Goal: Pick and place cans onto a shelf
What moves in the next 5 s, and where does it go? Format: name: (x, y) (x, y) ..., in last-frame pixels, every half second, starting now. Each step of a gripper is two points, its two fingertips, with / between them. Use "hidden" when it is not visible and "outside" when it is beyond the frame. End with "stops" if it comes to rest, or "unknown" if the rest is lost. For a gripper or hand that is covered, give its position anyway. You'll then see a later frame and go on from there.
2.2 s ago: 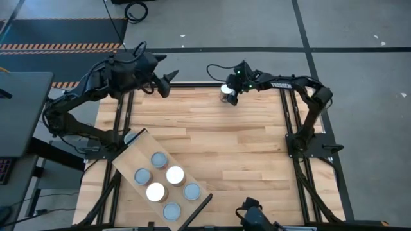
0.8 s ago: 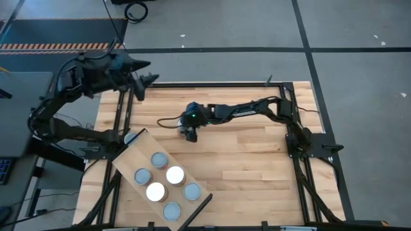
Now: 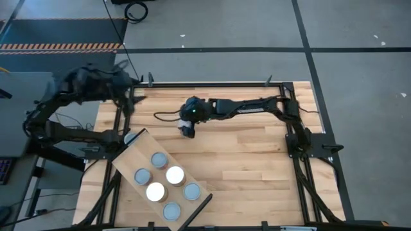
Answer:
silver-topped can: (185, 126) (185, 126) (185, 126) (185, 126) (189, 125) (191, 126) (192, 126) (184, 125) (161, 130) (133, 141) (127, 154)
robot's left gripper: (142, 83)/(147, 97) (166, 101)/(169, 113) (177, 109)/(179, 121) (180, 116)/(181, 130) (187, 115)/(187, 129) (192, 117)/(193, 130) (195, 119)/(197, 131) (195, 116)/(193, 129) (160, 126)/(152, 140) (142, 137)/(131, 150) (131, 157)/(116, 167)
robot's right gripper: (179, 129)/(182, 114) (208, 103)/(216, 89) (226, 101)/(234, 87) (232, 104)/(240, 89) (231, 105)/(239, 91) (230, 107)/(238, 93) (229, 107)/(237, 93) (228, 107)/(236, 92) (221, 108)/(226, 92) (211, 115)/(218, 100) (207, 117)/(215, 102)

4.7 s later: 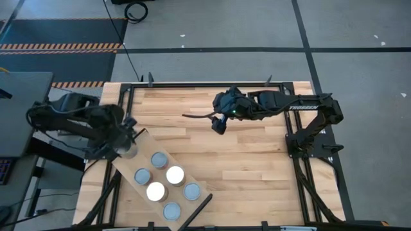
silver-topped can: (127, 148) (127, 158) (127, 165) stops
robot's left gripper: (135, 144)/(123, 156) (131, 165)/(116, 174) (138, 163)/(122, 175) (138, 160)/(122, 173) (128, 121)/(124, 137) (133, 115)/(137, 123) (133, 117)/(138, 121) (128, 127)/(132, 130) stops
robot's right gripper: (208, 116)/(216, 101) (206, 117)/(215, 103) (206, 118)/(215, 104) (206, 118)/(214, 104) (206, 113)/(215, 99) (204, 104)/(214, 91) (208, 109)/(214, 95) stops

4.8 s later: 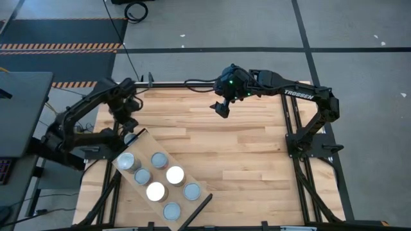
can with blue and green label: (132, 141) (132, 141) (132, 141) (132, 141) (133, 140) (133, 139) (134, 136) (137, 134) (136, 134) (138, 131) (153, 124)
robot's left gripper: (127, 128)/(132, 133) (126, 128)/(132, 132) (127, 130)/(133, 134) (128, 131)/(134, 134) (125, 131)/(130, 135) (124, 131)/(130, 135) (131, 122)/(137, 125) (130, 122)/(138, 126) (131, 130)/(136, 132) (137, 125)/(137, 126) (148, 113)/(148, 113)

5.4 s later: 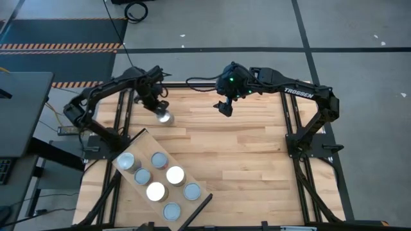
can with blue and green label: (165, 117) (167, 117) (164, 116) (172, 113) (162, 126) (134, 131) (162, 133) (216, 143) (255, 151) (264, 164) (264, 169)
robot's left gripper: (158, 114)/(158, 114) (161, 113)/(161, 113) (156, 111)/(156, 111) (166, 103)/(166, 103) (151, 121)/(151, 121) (132, 121)/(132, 121) (136, 129)/(136, 129) (140, 122)/(140, 123) (142, 119)/(143, 120) (141, 115)/(143, 119) (141, 115)/(143, 119)
robot's right gripper: (213, 107)/(217, 93) (219, 119)/(222, 104) (220, 116)/(224, 101) (222, 117)/(226, 102) (221, 120)/(226, 106) (213, 128)/(220, 115) (211, 129)/(219, 116) (213, 127)/(221, 115) (226, 139)/(239, 129) (270, 167)/(281, 154) (275, 174)/(282, 160)

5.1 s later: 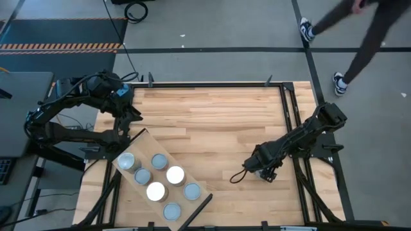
can with blue and green label: (264, 169) (264, 169) (264, 169) (264, 170) (264, 170) (264, 170) (263, 170) (263, 169) (262, 167) (262, 164) (260, 161)
robot's right gripper: (275, 174)/(282, 160) (277, 174)/(285, 160) (270, 171)/(282, 161) (261, 173)/(277, 173) (259, 173)/(275, 175) (258, 173)/(274, 176) (257, 172)/(273, 175) (257, 167)/(272, 170) (257, 166)/(273, 170) (255, 160)/(270, 167) (255, 148)/(268, 155)

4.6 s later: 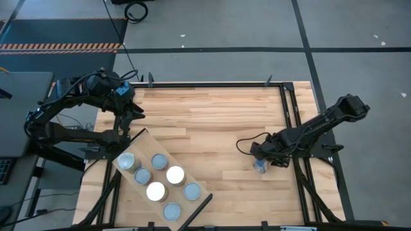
can with blue and green label: (261, 163) (260, 161) (251, 149) (236, 137) (219, 131) (203, 124) (197, 128) stops
robot's left gripper: (144, 112)/(145, 117) (144, 111)/(146, 116) (149, 106)/(150, 111) (155, 95)/(156, 102) (161, 96)/(162, 101) (161, 96)/(162, 101) (160, 97)/(162, 102) (159, 97)/(161, 103) (160, 92)/(162, 100) (179, 93)/(182, 110) (182, 87)/(187, 102)
robot's right gripper: (256, 158)/(271, 165) (255, 148)/(268, 155) (248, 140)/(259, 144) (222, 115)/(231, 110) (206, 112)/(214, 103) (195, 125)/(202, 115) (188, 129)/(194, 117) (186, 124)/(193, 111) (209, 119)/(217, 106) (219, 125)/(227, 113) (218, 128)/(225, 115)

